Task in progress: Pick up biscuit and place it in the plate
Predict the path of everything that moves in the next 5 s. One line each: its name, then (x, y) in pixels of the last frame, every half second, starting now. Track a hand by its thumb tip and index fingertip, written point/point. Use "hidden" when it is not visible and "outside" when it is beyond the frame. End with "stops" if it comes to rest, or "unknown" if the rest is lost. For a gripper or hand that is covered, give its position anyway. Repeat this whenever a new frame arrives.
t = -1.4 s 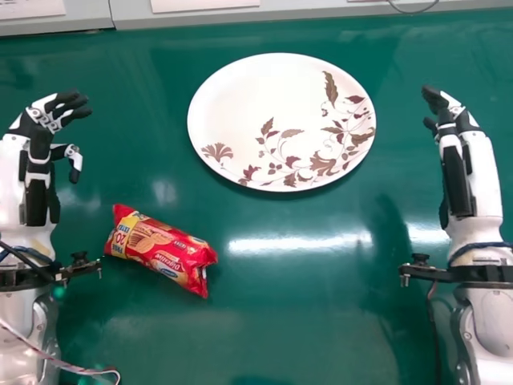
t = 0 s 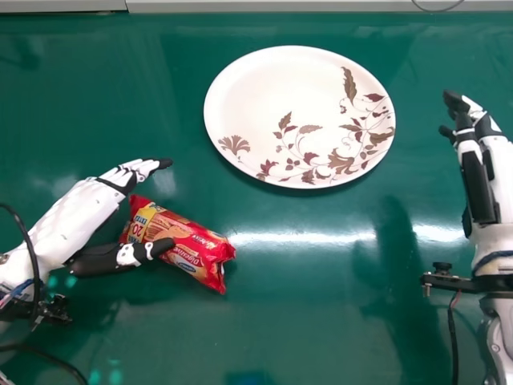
red biscuit packet: (178, 243) (180, 246) (181, 248) (184, 246) (199, 230) (214, 214) (211, 214) (211, 186) (212, 151) (231, 106) (274, 50)
left robot hand: (173, 242)/(171, 163) (183, 262)/(188, 180) (186, 279)/(198, 196) (185, 284)/(202, 202) (209, 259)/(205, 198) (230, 237)/(213, 192) (227, 236)/(210, 192) (230, 208)/(206, 162) (237, 173)/(202, 125) (255, 129)/(217, 81) (297, 68)/(256, 30)
right robot hand: (441, 129)/(445, 93) (446, 127)/(447, 92) (452, 126)/(451, 91) (455, 125)/(454, 90) (457, 121)/(456, 85) (466, 125)/(470, 87) (470, 124)/(475, 85) (465, 119)/(470, 80) (458, 114)/(462, 76) (456, 114)/(459, 77) (453, 110)/(454, 74)

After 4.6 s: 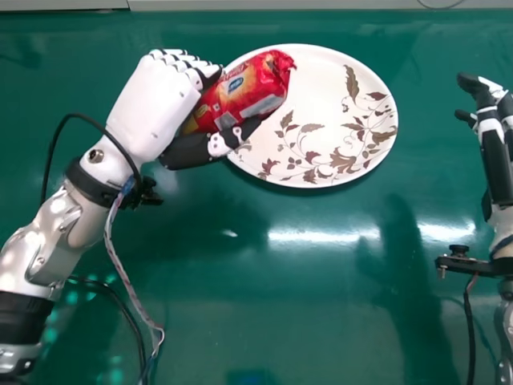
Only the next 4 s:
red biscuit packet: (236, 96) (283, 38) (290, 65) (291, 80) (285, 73) (294, 99) stops
left robot hand: (259, 120)/(220, 72) (306, 55)/(265, 20) (314, 74)/(277, 45) (312, 91)/(280, 63) (308, 75)/(291, 22) (308, 63)/(285, 0) (138, 0)/(108, 0) (6, 6)/(56, 0) (8, 36)/(49, 10)
right robot hand: (456, 114)/(459, 77) (452, 109)/(453, 74) (450, 112)/(451, 77) (450, 114)/(452, 77) (451, 113)/(455, 76) (452, 112)/(457, 75) (451, 115)/(457, 79) (453, 118)/(464, 78) (459, 105)/(477, 59)

